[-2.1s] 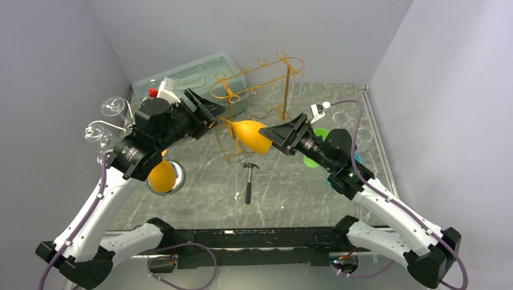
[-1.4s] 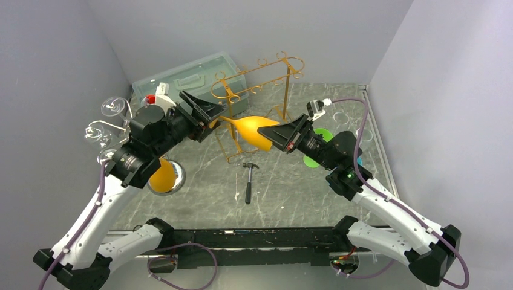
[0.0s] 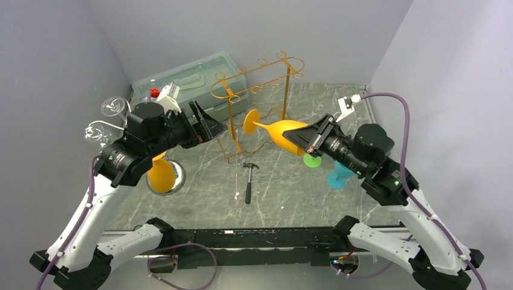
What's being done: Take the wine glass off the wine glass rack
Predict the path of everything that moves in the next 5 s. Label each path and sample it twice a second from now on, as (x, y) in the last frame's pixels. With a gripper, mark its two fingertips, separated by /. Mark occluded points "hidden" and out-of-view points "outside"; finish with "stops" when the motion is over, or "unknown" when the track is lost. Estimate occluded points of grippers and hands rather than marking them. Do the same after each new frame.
orange wine glass: (278, 133) (292, 156) (299, 173) stops
robot's left gripper: (207, 133)/(226, 127) (207, 131)/(228, 129) (204, 134)/(226, 133) (200, 132)/(222, 133) (191, 112)/(216, 112) (155, 95)/(186, 89) (130, 96)/(159, 86) (133, 99)/(159, 87) (138, 105)/(161, 93) (142, 105)/(160, 95) (144, 104)/(159, 95)
robot's right gripper: (284, 132)/(284, 132) (288, 159)/(289, 159) (291, 175)/(292, 175) (285, 169)/(294, 168) (282, 160)/(302, 158) (274, 145)/(297, 144) (268, 142)/(291, 140) (267, 144)/(290, 141) stops

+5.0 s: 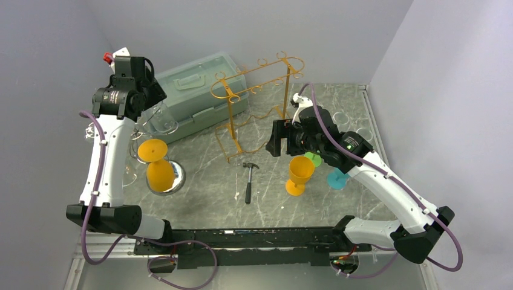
clear wine glass: (159, 117) (161, 115) (163, 114) (164, 115) (162, 118) (157, 121) (153, 122) (149, 118) (151, 113) (158, 105) (174, 102)
robot's left gripper: (144, 104)/(159, 95) (148, 101)/(163, 93) (149, 101)/(164, 93) (151, 103)/(167, 96) (148, 106)/(164, 98) (141, 108)/(157, 100) (138, 109)/(154, 102) (134, 106)/(151, 98) (135, 102)/(151, 94) (143, 93)/(159, 86) (157, 87)/(173, 81)

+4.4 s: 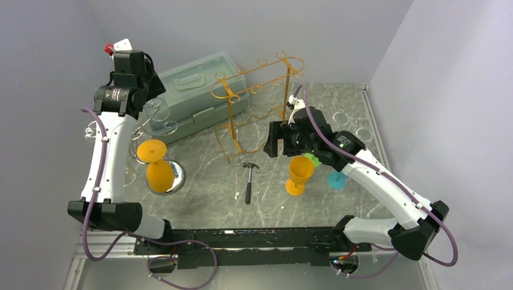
clear wine glass: (155, 106) (172, 103) (191, 102) (208, 121) (225, 138) (235, 141) (242, 142) (248, 142) (266, 154) (270, 181) (273, 194)
robot's left gripper: (142, 94)/(157, 87) (155, 87)/(171, 81) (180, 91)/(195, 86) (198, 109)/(213, 106) (209, 129)/(222, 124) (219, 137)/(228, 128) (224, 134)/(229, 123) (223, 136)/(230, 118) (212, 126)/(226, 116) (202, 124)/(221, 119) (189, 121)/(212, 117)
robot's right gripper: (265, 148)/(287, 145) (264, 146)/(286, 143) (263, 140)/(285, 138) (255, 137)/(274, 136) (247, 145)/(263, 147) (246, 146)/(257, 151) (245, 140)/(248, 143) (246, 138)/(247, 139) (262, 151)/(263, 151) (259, 188)/(261, 188) (266, 200)/(267, 199)

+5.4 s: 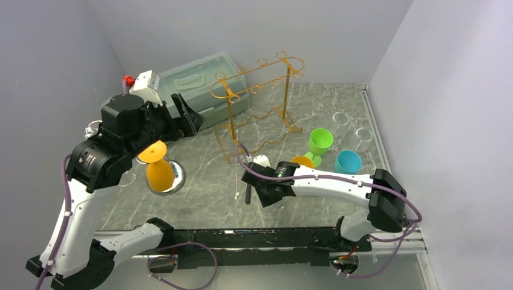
robot's left gripper: (178, 122)/(204, 118) (160, 126)/(188, 121) (133, 143)/(164, 135) (128, 150)/(161, 144) (135, 149)/(167, 146) (138, 148)/(168, 146) (142, 148)/(168, 147) (140, 148)/(166, 147) (132, 153)/(159, 151) (129, 149)/(156, 145) (135, 141)/(161, 137)
robot's right gripper: (265, 203)/(269, 201) (254, 197)/(271, 189) (246, 185)/(268, 176) (242, 179)/(264, 171) (245, 178)/(267, 170) stops

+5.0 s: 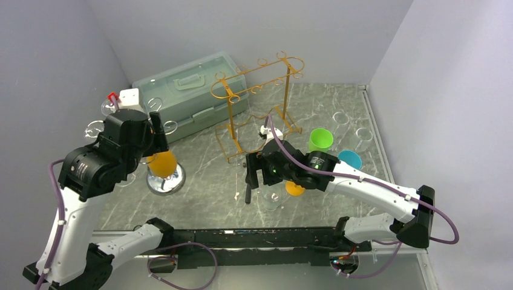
orange wine glass: (159, 156) (184, 150) (209, 144) (235, 137) (252, 130) (258, 130) (281, 137) (312, 163) (327, 195) (323, 198) (319, 196)
robot's left gripper: (137, 140)/(163, 136) (153, 137)/(178, 135) (179, 134)/(200, 130) (206, 118)/(222, 110) (220, 113)/(230, 102) (222, 114)/(230, 101) (208, 117)/(223, 108) (198, 126)/(219, 122) (199, 125)/(220, 123) (197, 125)/(218, 124) (193, 125)/(215, 124)
robot's right gripper: (247, 179)/(269, 172) (245, 174)/(267, 167) (240, 157)/(259, 153) (248, 139)/(260, 139) (257, 134)/(261, 135) (262, 130)/(262, 130) (269, 131)/(269, 131) (311, 166)/(312, 166) (321, 193)/(322, 193) (314, 197)/(314, 197) (307, 194)/(311, 194)

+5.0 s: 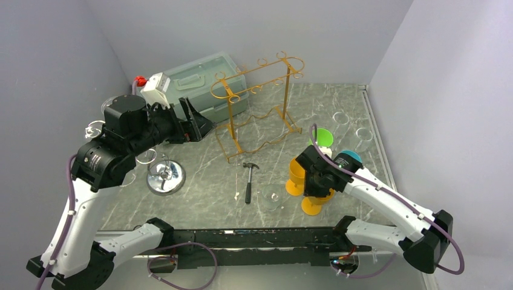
robot's left gripper: (192, 125)/(215, 124) (192, 124)/(214, 123) (182, 117)/(207, 114) (119, 101)/(152, 91) (84, 100)/(113, 85) (92, 104)/(118, 88) (106, 108)/(126, 94) (106, 110)/(125, 95) (106, 107)/(122, 95) (105, 106)/(121, 93) (106, 111)/(128, 96)
robot's right gripper: (307, 194)/(312, 194) (307, 183)/(321, 185) (293, 156)/(310, 158) (254, 132)/(273, 132) (252, 137)/(269, 135) (252, 145)/(269, 141) stops

